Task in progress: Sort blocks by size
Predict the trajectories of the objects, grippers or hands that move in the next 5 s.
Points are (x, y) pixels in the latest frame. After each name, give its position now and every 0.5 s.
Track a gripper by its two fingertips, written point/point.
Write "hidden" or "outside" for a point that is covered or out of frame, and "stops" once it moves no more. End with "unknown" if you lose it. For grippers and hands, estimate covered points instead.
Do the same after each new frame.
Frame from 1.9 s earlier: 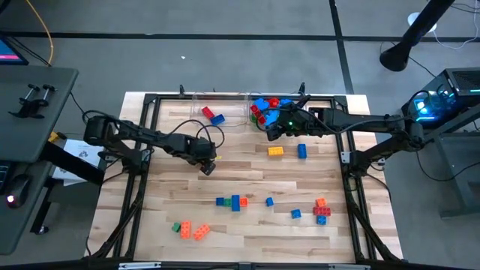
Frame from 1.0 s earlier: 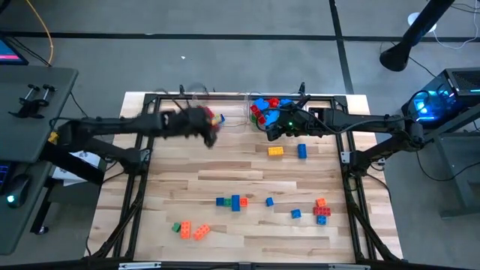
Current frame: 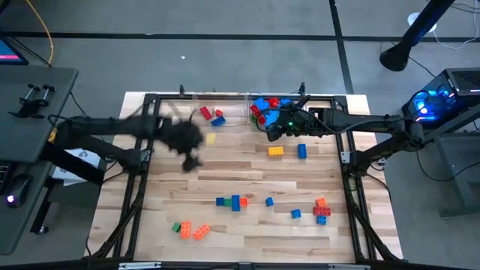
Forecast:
small green block: (176, 227) (176, 227) hidden hidden hidden hidden hidden hidden hidden (203, 120) (203, 120)
robot's left gripper: (199, 150)/(203, 163) (168, 207)/(172, 223) (177, 216)/(169, 232) (183, 219)/(175, 234) (181, 223)/(178, 231) (180, 174)/(180, 179) (210, 105)/(213, 109) (206, 105)/(214, 114) (218, 136)/(220, 146) (199, 130)/(200, 140) (188, 126)/(187, 138)
robot's right gripper: (267, 128)/(278, 124) (267, 131)/(277, 125) (267, 131)/(277, 125) (268, 132)/(278, 125) (267, 132)/(278, 126) (268, 133)/(278, 126) (265, 126)/(276, 122) (265, 125)/(276, 122) (259, 190)/(263, 178) (247, 211)/(247, 198) (243, 209)/(243, 195)

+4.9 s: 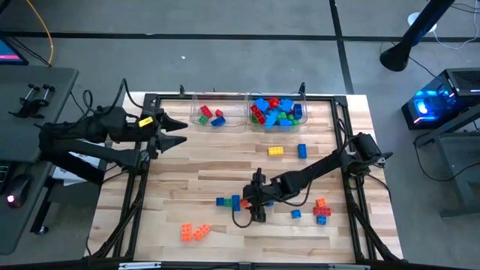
small orange block: (244, 202) hidden hidden hidden hidden hidden (228, 127) (228, 127) (228, 127) (228, 127) hidden
long yellow block: (275, 151) (275, 151) (275, 151) (275, 151) (275, 151) (275, 151) (275, 151) hidden hidden hidden (222, 124)
robot's left gripper: (188, 125)/(187, 137) (189, 127)/(189, 138) (193, 128)/(193, 139) (198, 129)/(198, 140) (188, 117)/(185, 128) (182, 110)/(176, 122) (183, 110)/(178, 122) (186, 113)/(182, 125) stops
robot's right gripper: (245, 208)/(246, 194) (239, 209)/(238, 195) (245, 207)/(245, 193) (243, 206)/(243, 198) (235, 165)/(236, 158) (232, 109)/(238, 104) (226, 116)/(236, 108) (273, 154)/(276, 139) (276, 159)/(275, 145) (276, 160)/(276, 153) (237, 154)/(238, 148)

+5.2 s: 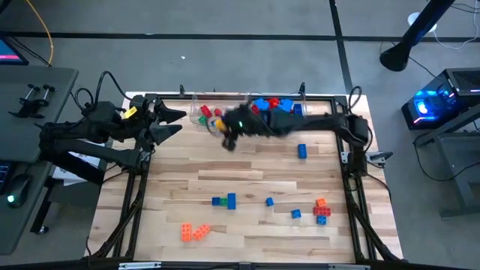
long yellow block: (222, 124) (224, 105) (229, 114) (229, 114) (229, 114) (229, 114) (229, 114) hidden (227, 113) stops
long blue block: (302, 151) (302, 151) (302, 151) (302, 151) hidden hidden hidden (235, 122) stops
long orange block: (186, 232) (186, 232) (186, 232) (186, 232) (186, 232) (186, 232) (186, 232) (186, 232) (186, 232) (186, 232) (186, 217)
robot's left gripper: (187, 113)/(183, 125) (187, 113)/(183, 125) (189, 115)/(186, 127) (189, 116)/(186, 127) (190, 116)/(187, 127) (195, 118)/(193, 129) (190, 109)/(189, 122) (190, 112)/(187, 124) (187, 180)/(193, 188) (178, 221)/(191, 224) (177, 229)/(191, 230)
robot's right gripper: (221, 130)/(224, 124) (218, 112)/(227, 105) (243, 142)/(251, 128) (296, 152)/(311, 151) (294, 152)/(308, 151) (281, 148)/(287, 147) (225, 112)/(231, 111) (225, 110)/(238, 103) (253, 122)/(265, 109) (263, 127)/(273, 114) (264, 131)/(273, 117)

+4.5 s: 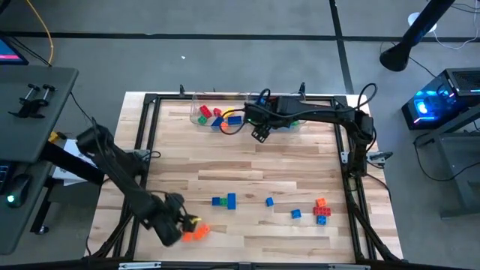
long orange block: (186, 232) (186, 217) (187, 202) (187, 187) (220, 114) (224, 108) (219, 121) stops
robot's left gripper: (178, 221)/(191, 224) (177, 229)/(191, 230) (181, 229)/(190, 230) (180, 185)/(184, 187) (221, 115)/(223, 118) (225, 107)/(227, 109) (222, 107)/(230, 114) (206, 139)/(205, 147) (195, 142)/(193, 149) stops
robot's right gripper: (263, 127)/(273, 114) (264, 131)/(273, 117) (265, 131)/(273, 117) (276, 119)/(289, 107) (290, 134)/(306, 125) (286, 149)/(303, 141) (284, 143)/(301, 136) (255, 170)/(266, 157) (240, 199)/(255, 192) (227, 199)/(242, 197) (237, 198)/(253, 195)

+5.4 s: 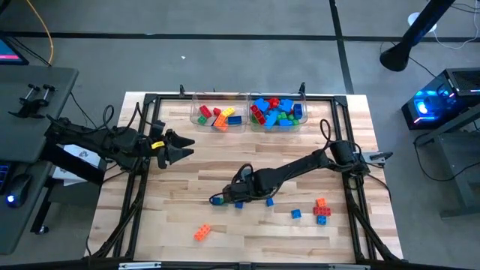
long blue block: (239, 200) (239, 200) (246, 200) (250, 200) (253, 193) hidden (236, 114) (241, 118) stops
robot's left gripper: (195, 142)/(194, 150) (195, 142)/(194, 151) (195, 142)/(194, 151) (195, 142)/(194, 150) (195, 142)/(194, 150) (194, 137)/(193, 144) (193, 133)/(192, 139) (195, 138)/(193, 146) (198, 142)/(197, 149) (201, 143)/(200, 151) (203, 145)/(203, 152)
robot's right gripper: (232, 198)/(247, 196) (235, 197)/(249, 196) (241, 197)/(256, 196) (244, 200)/(256, 198) (246, 190)/(252, 188) (219, 125)/(224, 123) (228, 102)/(239, 100) (244, 146)/(254, 134) (268, 202)/(283, 194) (266, 205)/(280, 197) (267, 204)/(279, 199)

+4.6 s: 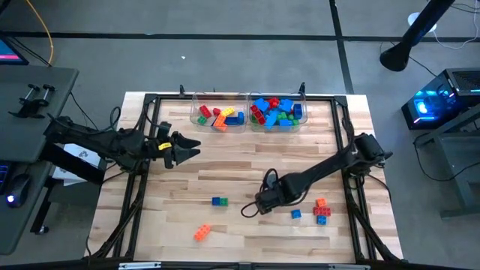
robot's left gripper: (201, 144)/(201, 151) (203, 145)/(203, 152) (203, 145)/(203, 152) (203, 145)/(203, 153) (198, 133)/(194, 142) (198, 133)/(194, 142) (208, 152)/(210, 162) (215, 183)/(213, 198) (218, 194)/(217, 209) (216, 198)/(216, 202) (216, 127)/(218, 131)
robot's right gripper: (266, 205)/(281, 197) (268, 205)/(278, 200) (267, 204)/(275, 198) (268, 203)/(272, 200) (229, 139)/(232, 137) (228, 106)/(237, 103) (254, 162)/(261, 152) (283, 188)/(292, 181) (283, 192)/(293, 186) (283, 192)/(292, 185) (276, 185)/(286, 180)

